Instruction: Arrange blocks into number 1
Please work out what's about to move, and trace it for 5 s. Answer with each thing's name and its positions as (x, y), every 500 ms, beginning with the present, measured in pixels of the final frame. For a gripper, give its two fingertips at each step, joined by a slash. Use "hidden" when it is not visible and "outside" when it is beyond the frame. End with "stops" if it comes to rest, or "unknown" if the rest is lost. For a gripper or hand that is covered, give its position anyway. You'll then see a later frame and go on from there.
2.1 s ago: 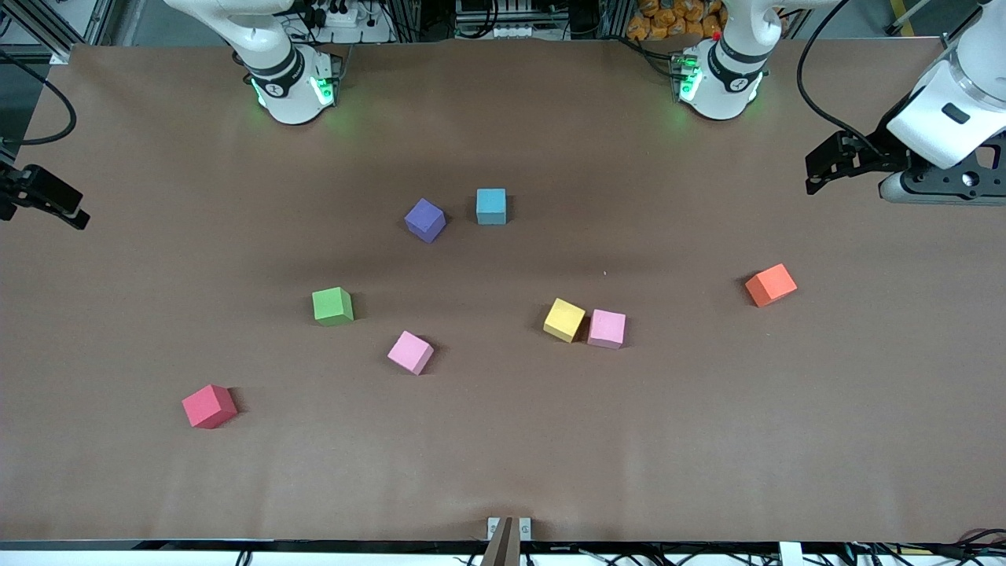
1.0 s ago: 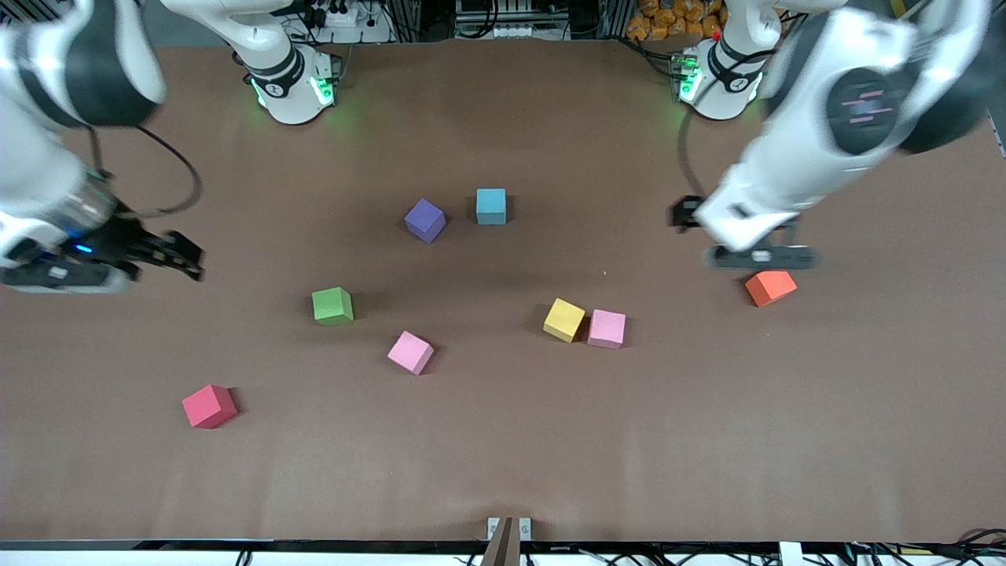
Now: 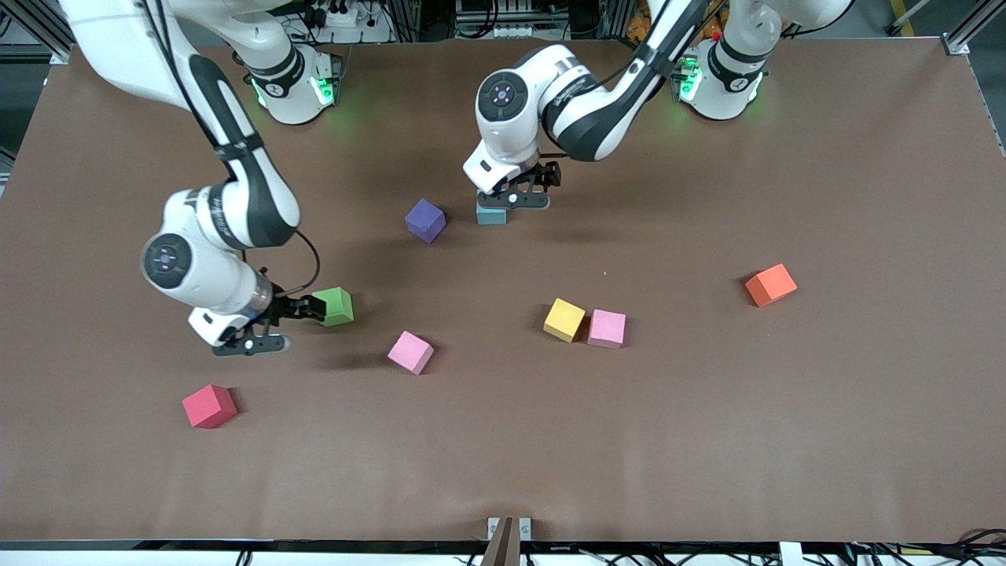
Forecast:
green block: (332, 307) (332, 307) (332, 307) (332, 307) (331, 307) (334, 307) (351, 303) (367, 300) (387, 292) (399, 290) (406, 290)
yellow block: (564, 321) (564, 321) (564, 321) (564, 321) (564, 321) hidden hidden hidden hidden hidden (525, 147)
robot's left gripper: (501, 188)/(543, 189) (536, 267)/(575, 246) (539, 320)/(565, 288) (533, 333)/(556, 299) (539, 333)/(561, 299) (551, 336)/(573, 302) (551, 335)/(573, 301) (556, 329)/(570, 307) (565, 310)/(583, 290) (554, 209)/(579, 197) (505, 137)/(531, 134)
robot's right gripper: (279, 322)/(321, 317) (293, 328)/(334, 322) (305, 323)/(345, 316) (308, 318)/(347, 309) (313, 314)/(345, 305) (315, 317)/(339, 310) (329, 310)/(353, 307) (353, 303)/(377, 302) (372, 293)/(396, 294) (381, 289)/(405, 291) (392, 289)/(415, 293)

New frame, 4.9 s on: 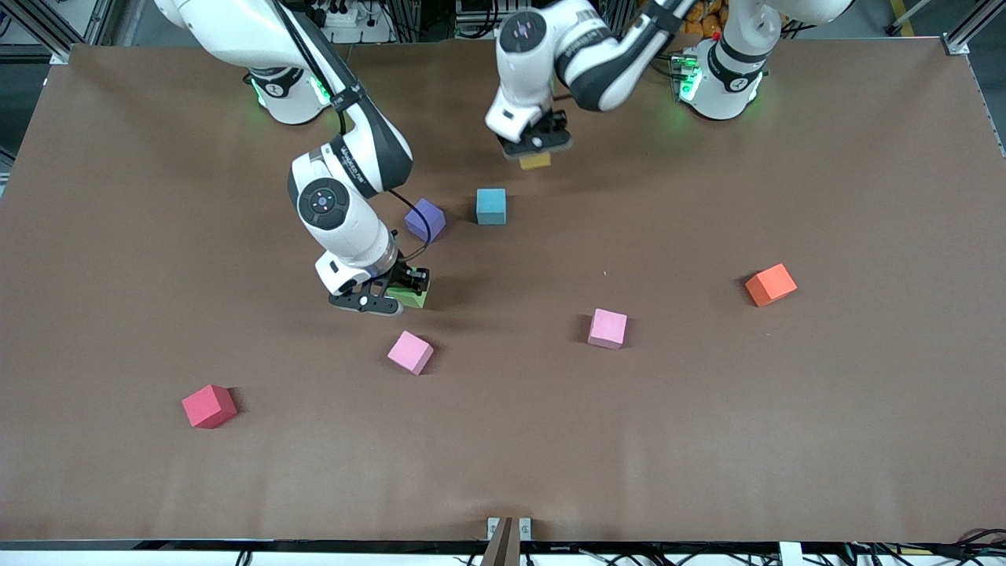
green block: (407, 289) (402, 293) (404, 294) (401, 298) (397, 303) (396, 305) (396, 305) (396, 305) (397, 304) (431, 281) hidden
yellow block: (534, 152) (504, 135) (490, 158) (490, 167) (492, 175) hidden hidden (492, 182) hidden (492, 182) (492, 182)
robot's left gripper: (518, 149)/(543, 144) (489, 130)/(514, 129) (475, 156)/(499, 154) (478, 163)/(502, 162) (480, 174)/(504, 172) (477, 182)/(501, 179) (478, 186)/(505, 184) (478, 180)/(515, 176) (484, 201)/(526, 190) (574, 300)/(607, 271) (592, 342)/(609, 303)
robot's right gripper: (395, 288)/(418, 291) (390, 291)/(413, 294) (392, 292)/(415, 295) (392, 296)/(415, 301) (380, 304)/(403, 309) (381, 303)/(404, 308) (381, 303)/(404, 308) (381, 303)/(404, 308) (382, 302)/(405, 307) (421, 277)/(445, 281) (476, 235)/(499, 237)

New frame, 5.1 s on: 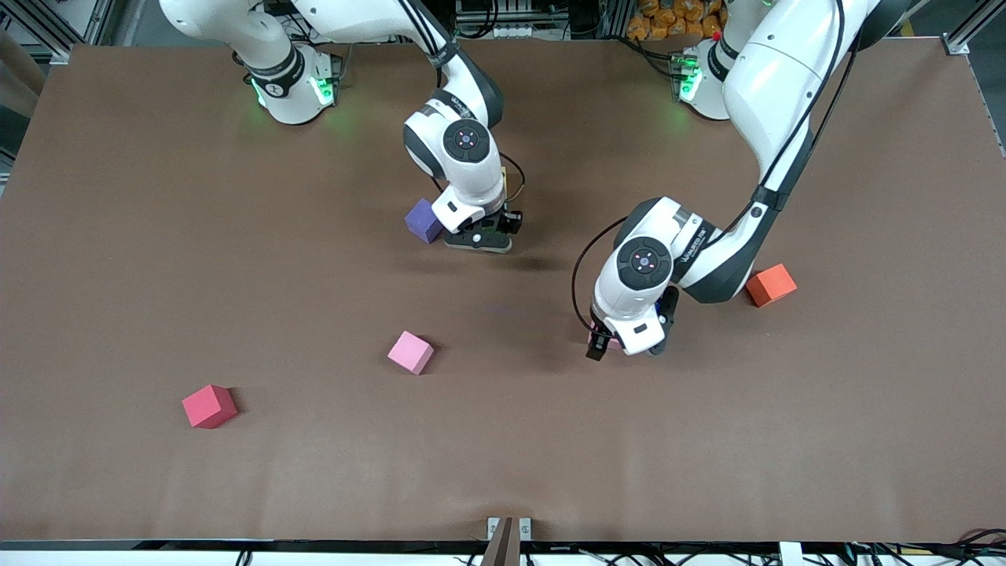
pink block: (410, 352) (410, 352) (410, 352) (410, 352) (410, 352) (410, 352) (406, 350) (393, 341) (379, 332) (372, 317) (369, 302)
pink block: (607, 329) (607, 329) (607, 329) (607, 329) (607, 329) (597, 310) (576, 274) (542, 223) (507, 171) (489, 144) (490, 148)
robot's left gripper: (594, 349)/(606, 308) (612, 357)/(613, 314) (608, 351)/(610, 309) (604, 350)/(606, 309) (601, 346)/(605, 309) (601, 341)/(605, 316) (549, 265)/(565, 245) (500, 186)/(522, 173) (475, 140)/(499, 134) (478, 143)/(501, 143) (477, 145)/(500, 146)
robot's right gripper: (480, 234)/(503, 236) (484, 231)/(508, 233) (472, 238)/(504, 240) (419, 277)/(458, 288) (365, 332)/(394, 359) (381, 349)/(409, 377) (388, 345)/(418, 371) (393, 349)/(414, 364) (362, 341)/(386, 351) (366, 316)/(392, 322) (356, 303)/(382, 309)

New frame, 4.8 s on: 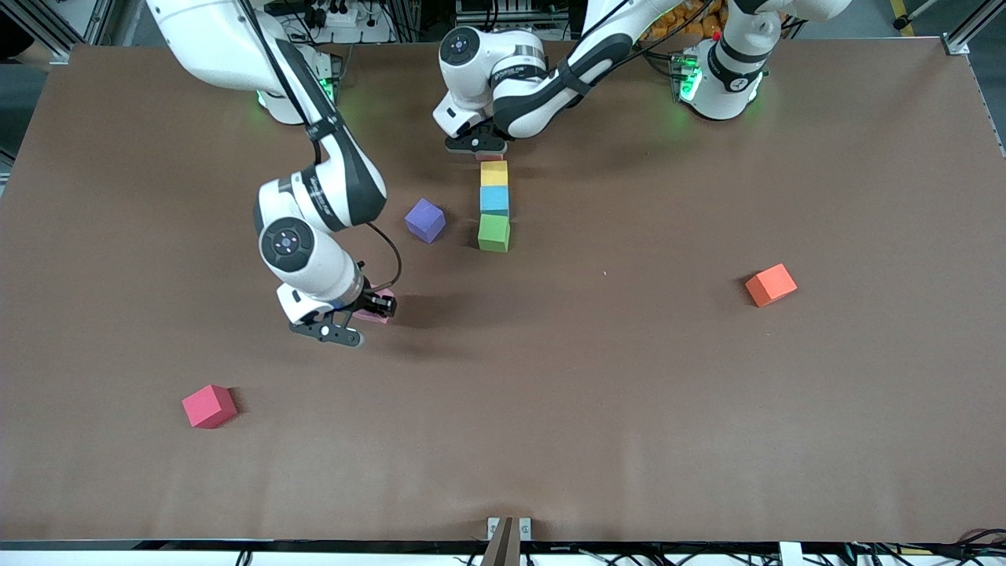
pink block: (373, 305) (366, 298) (362, 292) (362, 292) (362, 292) (367, 291) (373, 290) (379, 288) (386, 285) (392, 282) (421, 277)
robot's left gripper: (478, 143)/(501, 144) (475, 149)/(499, 148) (476, 151)/(499, 150) (480, 151)/(503, 150) (482, 155)/(505, 153) (482, 157)/(506, 156) (485, 158)/(508, 157) (481, 162)/(515, 159) (474, 157)/(512, 153) (478, 156)/(517, 149) (530, 231)/(572, 219)
robot's right gripper: (359, 307)/(385, 313) (356, 301)/(382, 307) (348, 294)/(375, 299) (348, 294)/(375, 299) (349, 295)/(375, 300) (353, 294)/(380, 299) (359, 293)/(385, 297) (365, 292)/(391, 296) (371, 289)/(398, 293) (379, 286)/(406, 289) (400, 282)/(426, 285)

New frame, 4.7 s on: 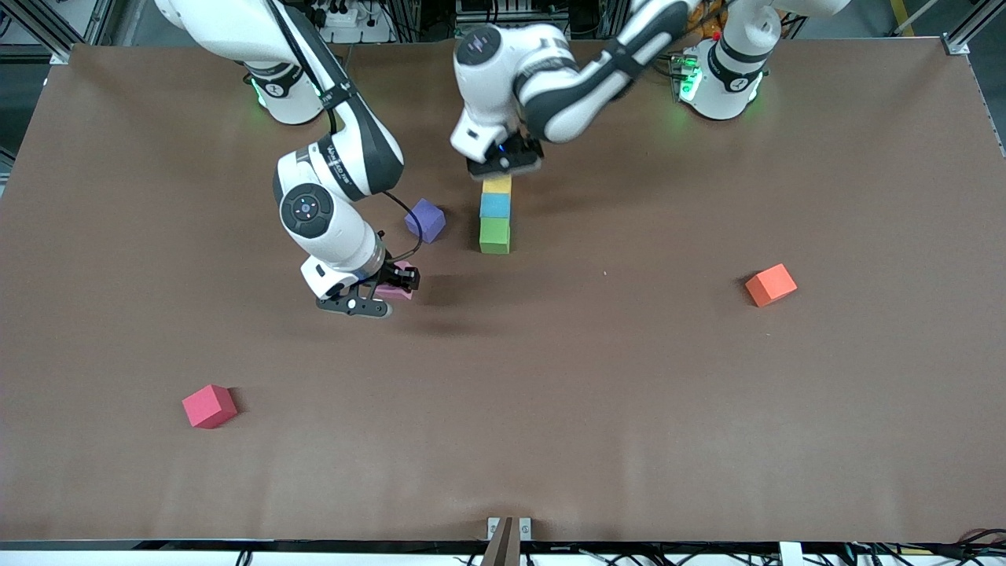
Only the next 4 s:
pink block: (395, 281) (434, 275) (474, 268) hidden hidden (497, 255) stops
robot's left gripper: (486, 174)/(526, 166) (567, 259)/(609, 246) (671, 312)/(714, 294) (731, 308)/(780, 297) (730, 299)/(782, 292) (770, 285)/(827, 281) (769, 264)/(828, 260) (810, 234)/(877, 233) (821, 208)/(890, 208)
robot's right gripper: (382, 285)/(408, 288) (423, 279)/(449, 283) (466, 276)/(491, 279) (482, 263)/(507, 263) (481, 258)/(513, 259) (426, 277)/(470, 270) (282, 310)/(336, 298) (75, 262)/(136, 270) (57, 230)/(118, 239)

